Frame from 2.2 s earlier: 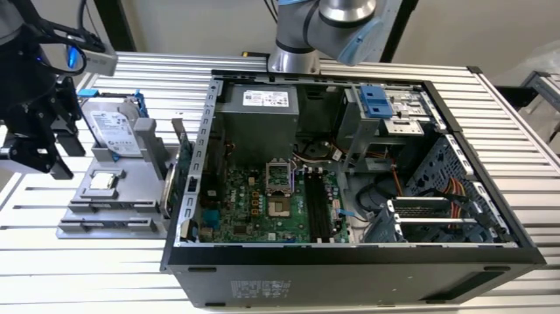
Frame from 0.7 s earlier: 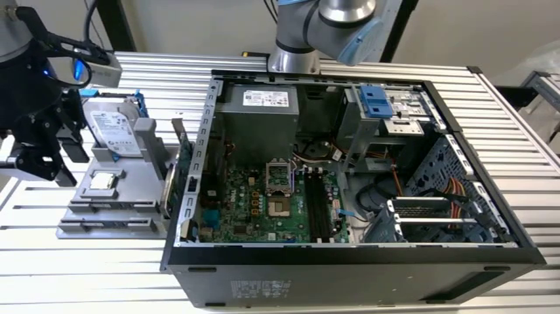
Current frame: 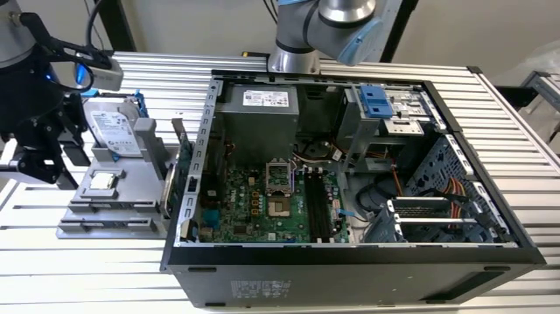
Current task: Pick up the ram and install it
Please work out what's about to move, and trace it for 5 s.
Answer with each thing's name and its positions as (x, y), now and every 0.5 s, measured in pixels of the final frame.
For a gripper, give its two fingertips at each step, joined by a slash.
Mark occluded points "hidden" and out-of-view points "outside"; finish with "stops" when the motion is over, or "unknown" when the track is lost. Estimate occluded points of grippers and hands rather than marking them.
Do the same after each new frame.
gripper: (85, 147)/(57, 196) (85, 148)/(58, 198) (87, 152)/(60, 201) (88, 154)/(62, 204) (90, 157)/(64, 206) (91, 159)/(66, 208) (94, 161)/(69, 210) (96, 163)/(72, 212) (98, 166)/(73, 214) (100, 168)/(75, 216) (101, 171)/(77, 219)

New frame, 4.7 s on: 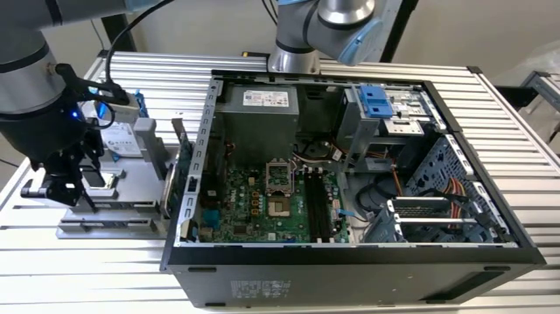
gripper: (100, 169)/(76, 217) (101, 172)/(77, 220) (103, 174)/(79, 222) (104, 176)/(81, 224) (105, 179)/(82, 226) (106, 181)/(84, 228) (107, 182)/(85, 229) (108, 184)/(86, 231) (109, 187)/(87, 233) (110, 189)/(89, 235) (111, 191)/(90, 238)

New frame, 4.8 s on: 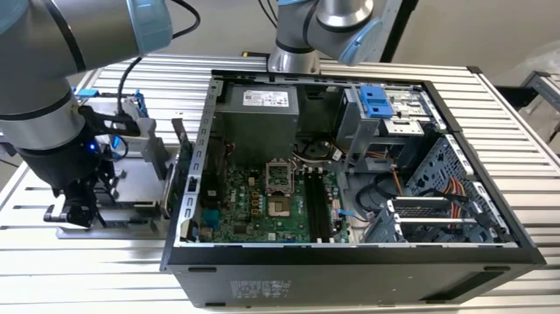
gripper: (111, 190)/(89, 237) (111, 192)/(90, 239) (112, 194)/(91, 241) (113, 197)/(93, 243) (115, 199)/(94, 245) (115, 200)/(95, 246) (115, 200)/(95, 246) (109, 226)/(109, 226) stops

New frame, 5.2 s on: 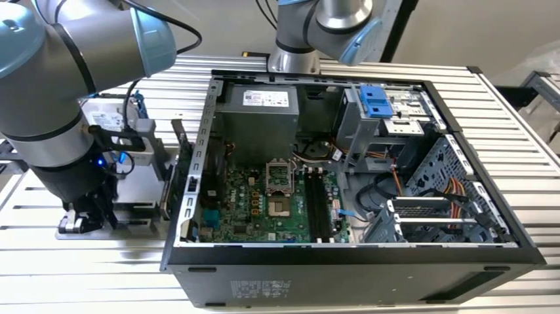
gripper: (109, 227)/(109, 227) (109, 227)/(109, 227) (109, 227)/(109, 227) (109, 227)/(109, 227) (109, 227)/(109, 227) (108, 226)/(108, 226) (107, 224)/(107, 224) (106, 223)/(106, 223) (105, 221)/(105, 221) stops

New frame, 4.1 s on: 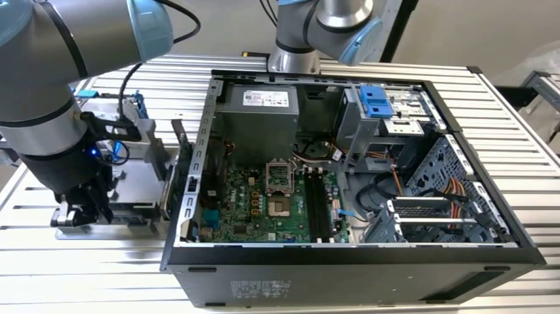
RAM stick: (101, 219) (100, 217) (99, 216) (98, 215) (97, 213) (95, 212) (94, 210) (93, 208) (92, 206) stops
gripper: (104, 221)/(104, 221) (103, 219)/(103, 219) (102, 218)/(102, 218) (101, 216)/(101, 216) (99, 214)/(99, 214) (98, 213)/(98, 213) (97, 211)/(97, 211) (95, 209)/(95, 209) (94, 208)/(94, 208) (93, 206)/(93, 206) (91, 204)/(91, 204)

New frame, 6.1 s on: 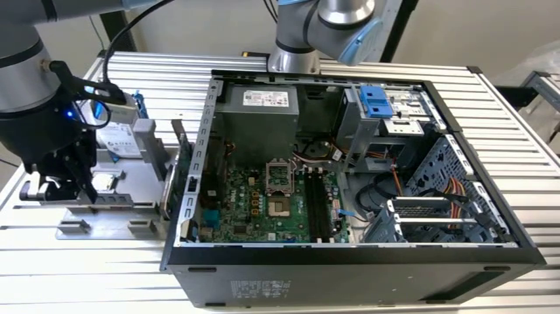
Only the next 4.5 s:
RAM stick: (86, 199) (84, 197) (83, 196) (82, 194) (80, 192) (79, 191) (77, 189) (76, 187) stops
gripper: (88, 200)/(88, 200) (87, 198)/(87, 198) (86, 197)/(86, 197) (84, 195)/(84, 195) (83, 193)/(83, 193) (81, 191)/(81, 191) (80, 189)/(80, 189) (79, 188)/(79, 188) stops

